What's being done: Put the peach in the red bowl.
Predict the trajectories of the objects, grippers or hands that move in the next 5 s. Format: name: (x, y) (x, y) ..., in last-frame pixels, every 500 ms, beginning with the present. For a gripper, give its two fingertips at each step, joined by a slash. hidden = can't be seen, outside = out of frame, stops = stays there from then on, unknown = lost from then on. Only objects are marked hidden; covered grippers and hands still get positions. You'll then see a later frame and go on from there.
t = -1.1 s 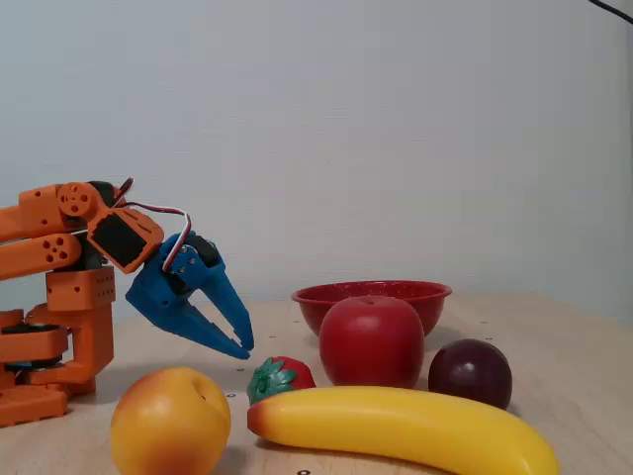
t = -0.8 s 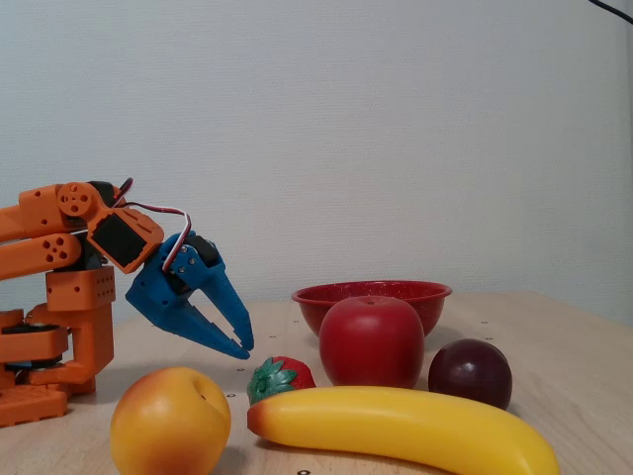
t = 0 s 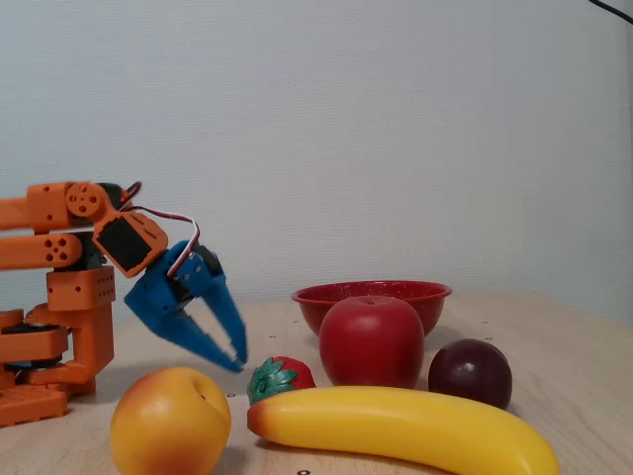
yellow-orange peach: (170, 425) (170, 425) (170, 425) (170, 425) (159, 426) (141, 427) (139, 428) (136, 428) (144, 376) (257, 222) (347, 146)
blue robot gripper: (240, 370)/(245, 361) (255, 267)/(263, 259) (197, 279)/(210, 273) (103, 335)/(212, 318) (71, 390)/(210, 367) (71, 448)/(213, 424) (77, 473)/(220, 448) (79, 473)/(217, 451) (82, 420)/(225, 397) (223, 264)/(319, 223) (332, 184)/(389, 138)

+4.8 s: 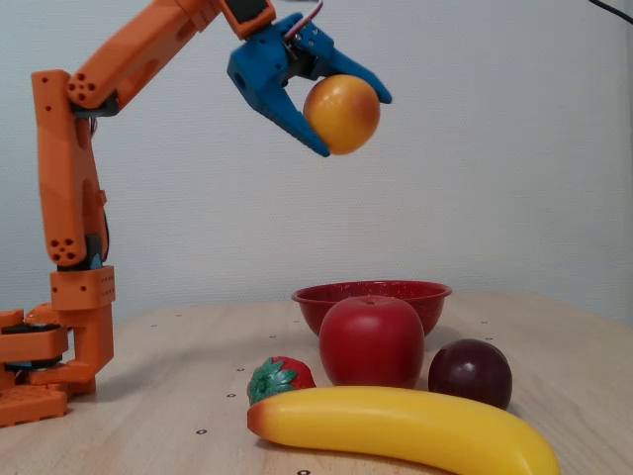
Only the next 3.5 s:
yellow-orange peach: (341, 114) (354, 202) (365, 301) (395, 308) (375, 310) (368, 310) (363, 310) (363, 310)
blue robot gripper: (327, 155)/(389, 101) (336, 228)/(390, 192) (333, 282)/(392, 246) (331, 223)/(381, 175) (277, 147)/(285, 139) (235, 241)/(242, 232) (206, 322)/(212, 313) (229, 352)/(235, 343)

